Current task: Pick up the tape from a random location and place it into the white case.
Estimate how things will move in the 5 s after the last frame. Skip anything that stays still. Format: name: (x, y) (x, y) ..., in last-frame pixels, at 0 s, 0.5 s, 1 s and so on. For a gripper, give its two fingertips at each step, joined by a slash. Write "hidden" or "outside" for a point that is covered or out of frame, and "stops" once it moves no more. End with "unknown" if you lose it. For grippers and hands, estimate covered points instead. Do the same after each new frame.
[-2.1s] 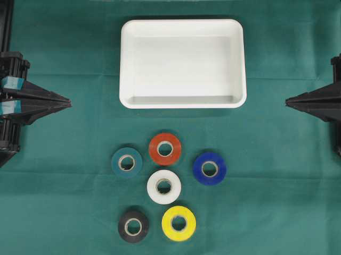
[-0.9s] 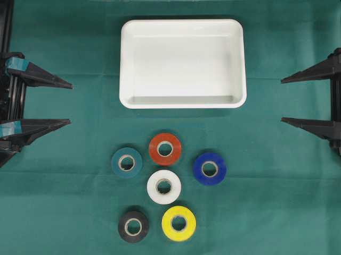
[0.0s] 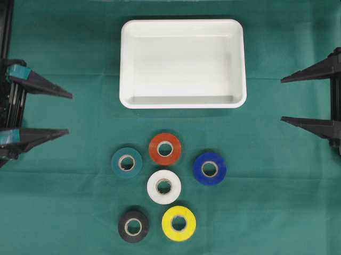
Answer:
robot's left gripper: (73, 92)/(65, 140) (73, 105)/(62, 153) (102, 108)/(92, 157) (168, 117)/(160, 167) (215, 124)/(209, 175) (226, 124)/(220, 176) (228, 132)/(224, 180) (228, 137)/(226, 185) (227, 138)/(225, 185) (229, 140)/(227, 187) (218, 152)/(218, 194)

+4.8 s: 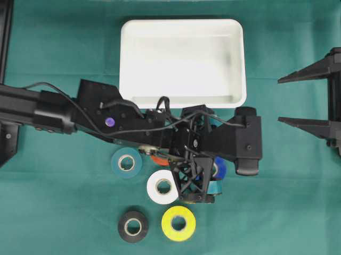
blue tape roll: (209, 168) (209, 168) (209, 168) (209, 168) (209, 168) (209, 168) (209, 168) (212, 165) (214, 161) (216, 158) (216, 158)
robot's left gripper: (224, 145)/(223, 188) (215, 160)/(214, 200) (215, 163)/(214, 201) (213, 167)/(212, 202) (213, 173)/(213, 196) (213, 179)/(213, 188) (210, 178)/(210, 187) (216, 172)/(216, 182) (219, 167)/(218, 179) (217, 165)/(216, 177) (217, 165)/(216, 177)
robot's right gripper: (284, 125)/(281, 77) (281, 126)/(278, 79) (279, 126)/(276, 79) (278, 127)/(276, 80) stops

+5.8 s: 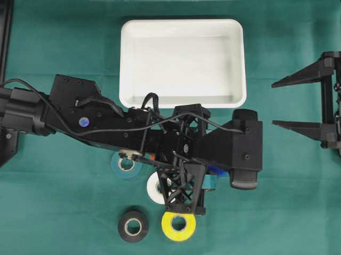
blue tape roll: (216, 158) (214, 123) (193, 48) (182, 23) (182, 23) (182, 26) (181, 37) (180, 49) (178, 56) (178, 60) (178, 61)
robot's left gripper: (217, 165)/(216, 177) (215, 126)/(215, 138) (198, 55)/(200, 65) (187, 31)/(191, 40) (187, 31)/(191, 41) (187, 31)/(191, 41) (188, 44)/(191, 52) (188, 58)/(191, 66) (185, 62)/(188, 69) (184, 61)/(189, 71) (181, 55)/(191, 79)

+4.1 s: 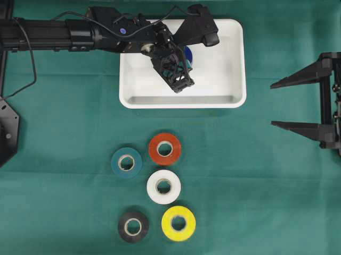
robot's left gripper: (185, 62)/(188, 69) (183, 57)/(191, 76) (179, 56)/(190, 79) (181, 32)/(193, 59) (182, 23)/(193, 53) (183, 27)/(194, 56) (191, 75)/(196, 108) (176, 93)/(176, 131) (122, 84)/(120, 124) (83, 82)/(81, 120) (75, 91)/(73, 127)

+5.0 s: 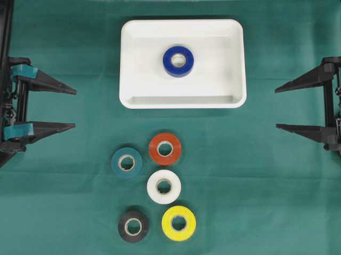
robot's right gripper: (280, 131)/(277, 87) (280, 133)/(276, 90) (284, 155)/(275, 112) (270, 157)/(261, 113) (219, 163)/(212, 118) (150, 180)/(143, 134) (117, 192)/(110, 146) (120, 192)/(116, 149) (128, 190)/(125, 148) stops

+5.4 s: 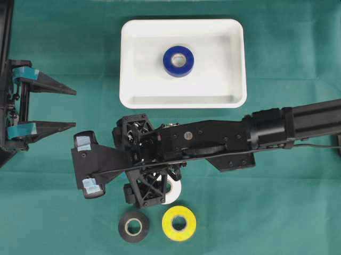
teal tape roll: hidden hidden (127, 163) (127, 163) (127, 163) (127, 163) (127, 162) (125, 159) (123, 151) (122, 148) (121, 145)
robot's right gripper: (127, 191)/(123, 149) (127, 192)/(123, 151) (128, 197)/(124, 159) (127, 198)/(124, 163) (126, 195)/(124, 163) (125, 184)/(124, 172) (125, 183)/(124, 171) (125, 181)/(124, 168) (125, 171)/(124, 156) (122, 166)/(121, 150) (124, 167)/(122, 151)

